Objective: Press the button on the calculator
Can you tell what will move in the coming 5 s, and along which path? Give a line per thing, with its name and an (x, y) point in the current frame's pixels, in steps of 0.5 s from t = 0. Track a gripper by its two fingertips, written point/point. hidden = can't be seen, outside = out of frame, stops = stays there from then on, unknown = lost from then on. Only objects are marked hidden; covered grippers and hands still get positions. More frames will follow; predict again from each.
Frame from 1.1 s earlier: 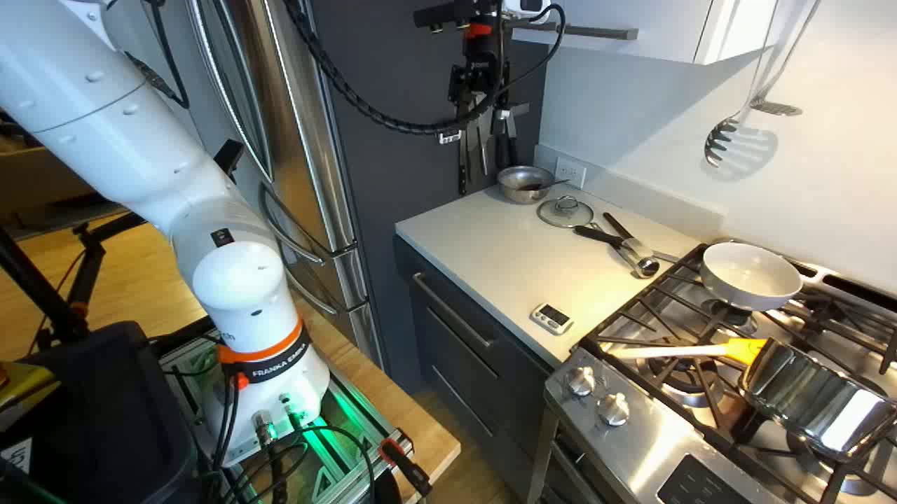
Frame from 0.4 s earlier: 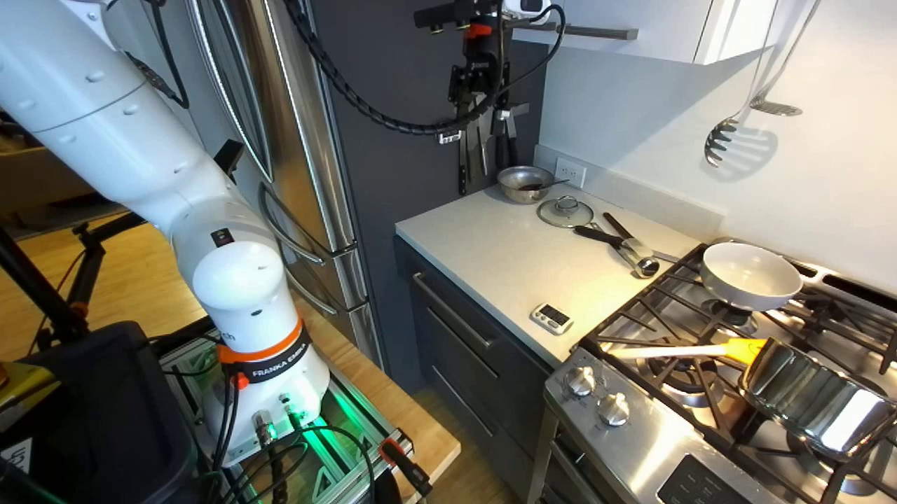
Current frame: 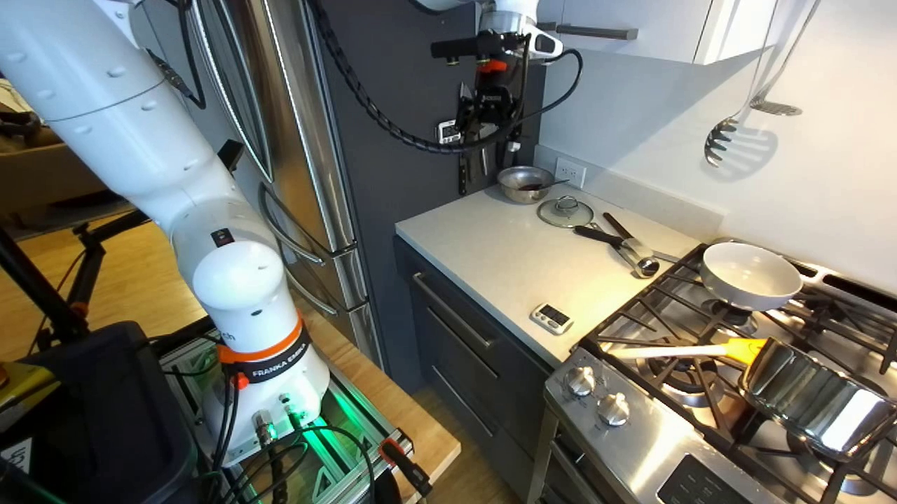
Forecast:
gripper: (508, 167)/(470, 161) (535, 217)/(492, 214) (540, 244)/(497, 241) (541, 248)/(499, 244) (544, 272)/(505, 264) (545, 279)/(506, 269) (549, 309)/(515, 293) (547, 316)/(534, 309) (547, 316)/(547, 316) (548, 321)/(547, 321) (551, 323)/(551, 323)

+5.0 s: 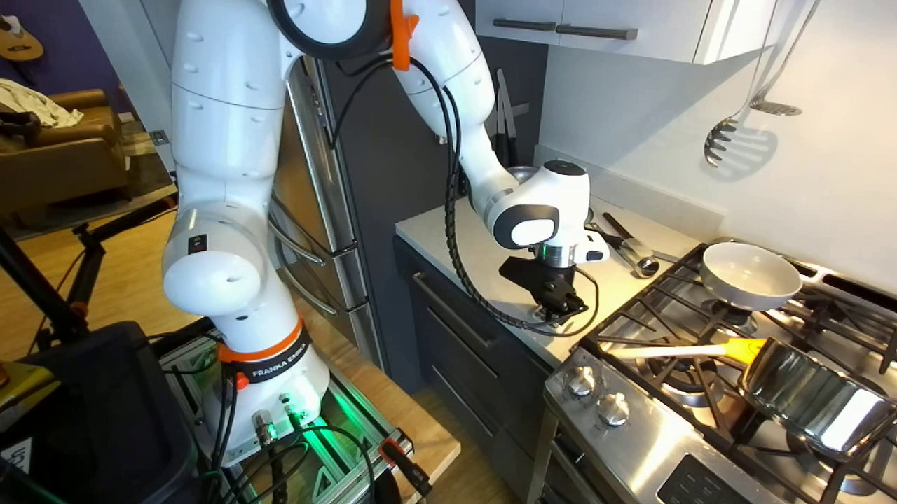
gripper: (551, 323)/(551, 323) (552, 323)/(552, 323) (556, 320)/(556, 320) (570, 314)/(557, 308) (585, 309)/(551, 295) (589, 301)/(551, 287) (590, 292)/(552, 279) (589, 281)/(549, 268) (587, 271)/(547, 260) stops

